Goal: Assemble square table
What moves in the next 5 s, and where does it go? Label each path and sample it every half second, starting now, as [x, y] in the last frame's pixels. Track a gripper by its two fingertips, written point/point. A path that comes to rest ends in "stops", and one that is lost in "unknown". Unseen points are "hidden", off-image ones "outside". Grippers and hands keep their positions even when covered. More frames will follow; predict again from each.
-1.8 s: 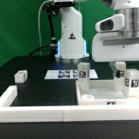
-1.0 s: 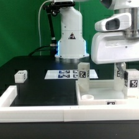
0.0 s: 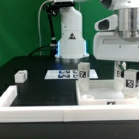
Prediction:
gripper: [126, 78]/[137, 79] [127, 77]/[135, 80] [121, 76]/outside [118, 77]/outside [116, 79]/outside [118, 79]/outside [122, 79]/[137, 78] [124, 78]/[135, 78] [126, 78]/[137, 79] [127, 77]/[136, 80] [123, 76]/outside

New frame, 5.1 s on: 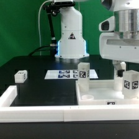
gripper: [123, 77]/outside [118, 79]/outside [120, 80]/outside [121, 80]/outside [127, 80]/[137, 79] [127, 79]/[138, 79] [125, 79]/[137, 80] [125, 79]/[134, 80] [124, 78]/[135, 81] [120, 78]/outside [119, 80]/outside

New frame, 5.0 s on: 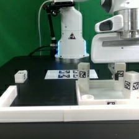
gripper: [119, 80]/outside [120, 82]/outside [122, 82]/outside [128, 81]/[137, 80] [127, 81]/[138, 80] [127, 81]/[138, 80] [125, 81]/[137, 81] [125, 80]/[134, 82] [125, 79]/[131, 81] [124, 78]/[135, 82] [124, 79]/outside

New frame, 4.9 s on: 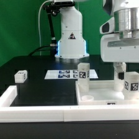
white table leg with tags: [132, 86] [132, 86] [132, 86] [132, 86] [132, 86] [132, 86] [129, 86] [124, 86] stops
white square tabletop: [107, 94] [107, 94] [107, 94] [107, 94] [107, 94] [107, 93] [105, 93] [102, 93] stops
gripper: [123, 79]/outside [123, 80]/outside [122, 81]/outside [121, 81]/outside [127, 81]/[138, 81] [128, 81]/[138, 81] [123, 81]/[135, 81] [118, 81]/[130, 82] [116, 77]/outside [95, 56]/[121, 55] [76, 61]/[100, 61]

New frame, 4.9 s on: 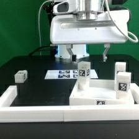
gripper: [76, 61]/[100, 61] [63, 62]/[87, 63] [31, 61]/[53, 62] [18, 61]/[39, 62] outside/[18, 61] outside/[17, 62] [2, 65]/[21, 65] [10, 69]/[29, 67] [11, 71]/[29, 69] [13, 70]/[30, 68] [10, 70]/[27, 69]

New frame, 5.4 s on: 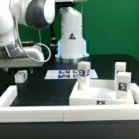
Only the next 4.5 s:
white table leg with tags: [21, 76] [21, 76] [21, 76] [21, 76] [23, 76] [25, 76] [29, 66] [33, 57] [36, 56] [42, 54]
gripper: [10, 73]/[27, 72] [11, 74]/[28, 73] [11, 76]/[28, 75] [14, 75]/[30, 74] [15, 77]/[29, 75] [20, 76]/[27, 76] [23, 70]/[30, 69] [29, 55]/[37, 54] [30, 58]/[38, 57] [38, 52]/[47, 51]

